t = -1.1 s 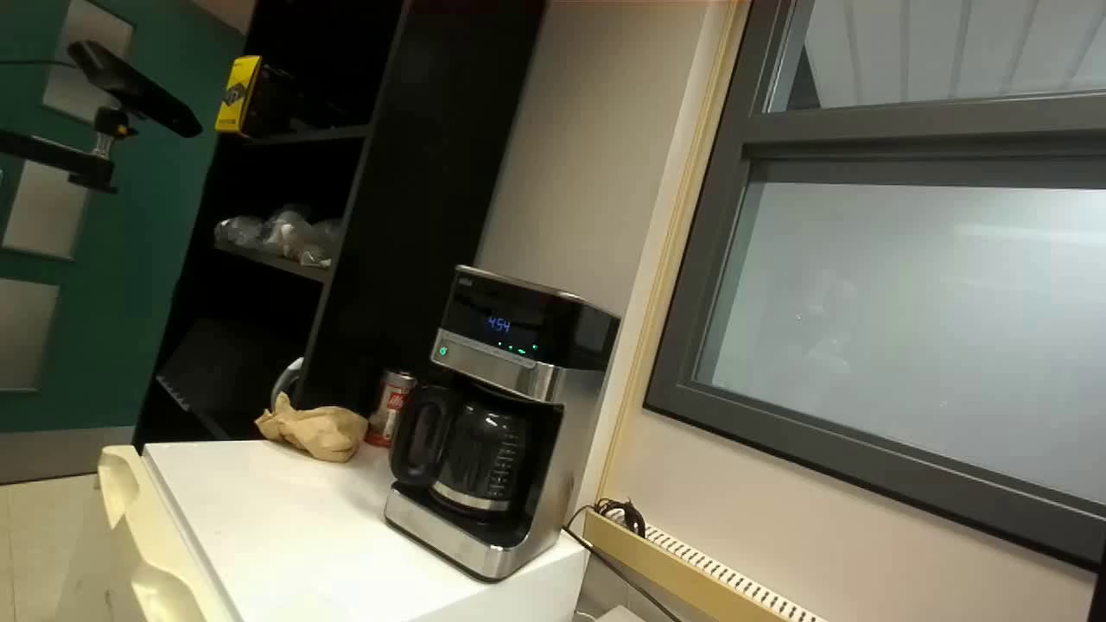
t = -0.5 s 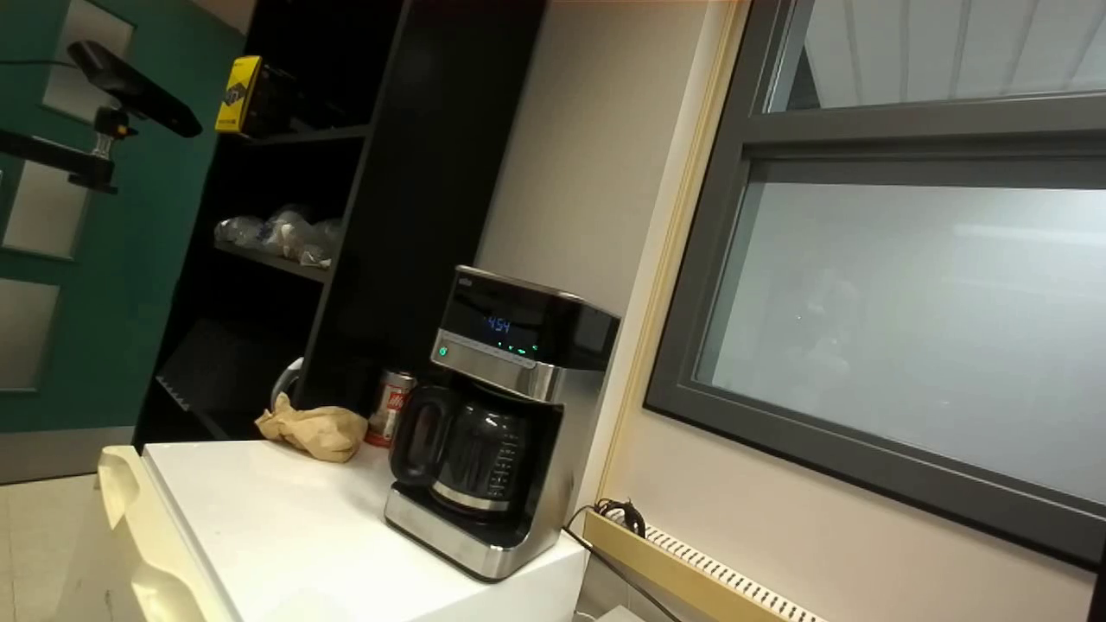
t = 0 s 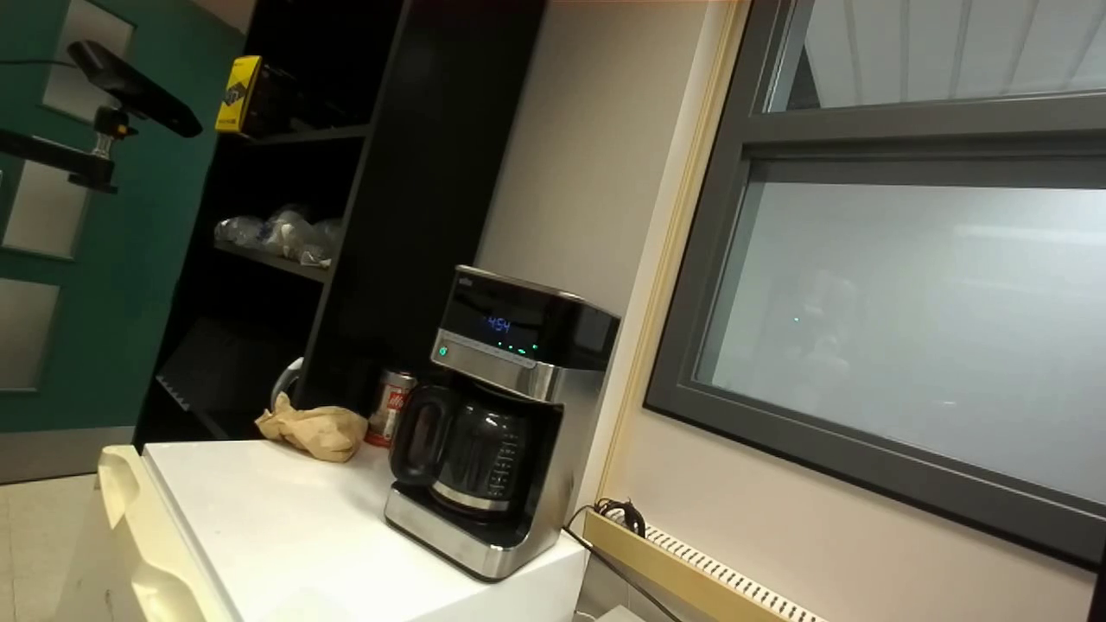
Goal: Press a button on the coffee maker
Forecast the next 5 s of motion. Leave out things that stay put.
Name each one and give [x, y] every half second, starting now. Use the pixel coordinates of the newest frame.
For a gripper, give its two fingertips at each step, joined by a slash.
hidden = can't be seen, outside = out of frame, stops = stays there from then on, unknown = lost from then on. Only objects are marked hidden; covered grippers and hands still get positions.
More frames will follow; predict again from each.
gripper: outside outside [285, 180]/[193, 170] [400, 266]/[361, 262] [456, 304]/[455, 303] [492, 338]/[491, 338] [507, 352]/[506, 352] [515, 361]/[515, 360] stops

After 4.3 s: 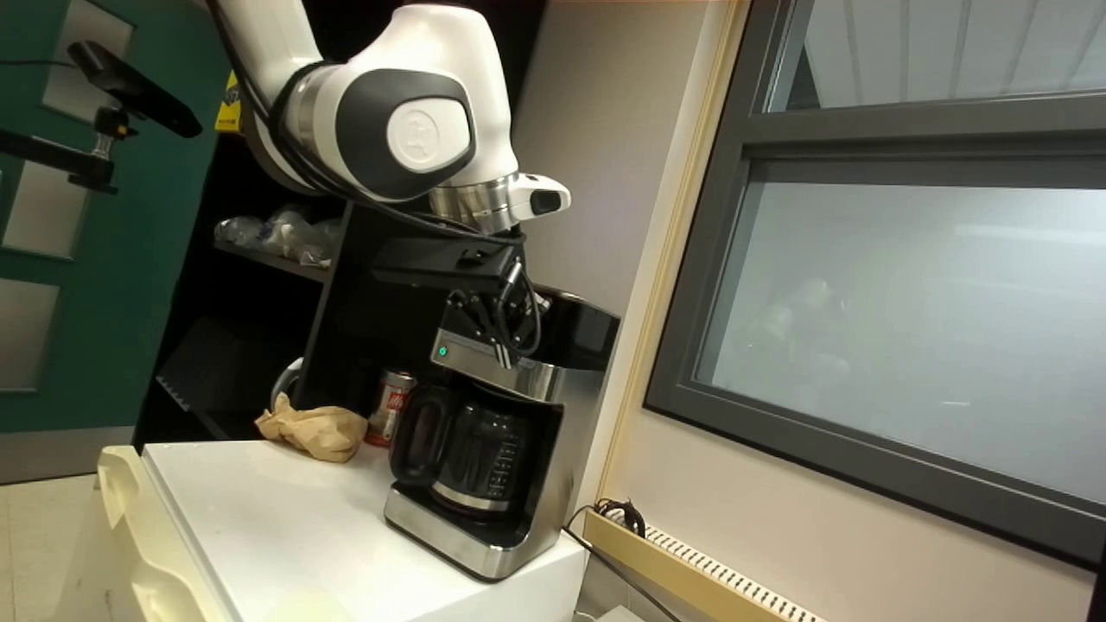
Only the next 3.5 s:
gripper: [511, 364]/[510, 364] [512, 365]/[511, 365] [513, 366]/[512, 366] [516, 369]/[515, 369] [506, 364]/[505, 364] [442, 342]/[441, 342] [380, 327]/[379, 327] [367, 316]/[366, 316]

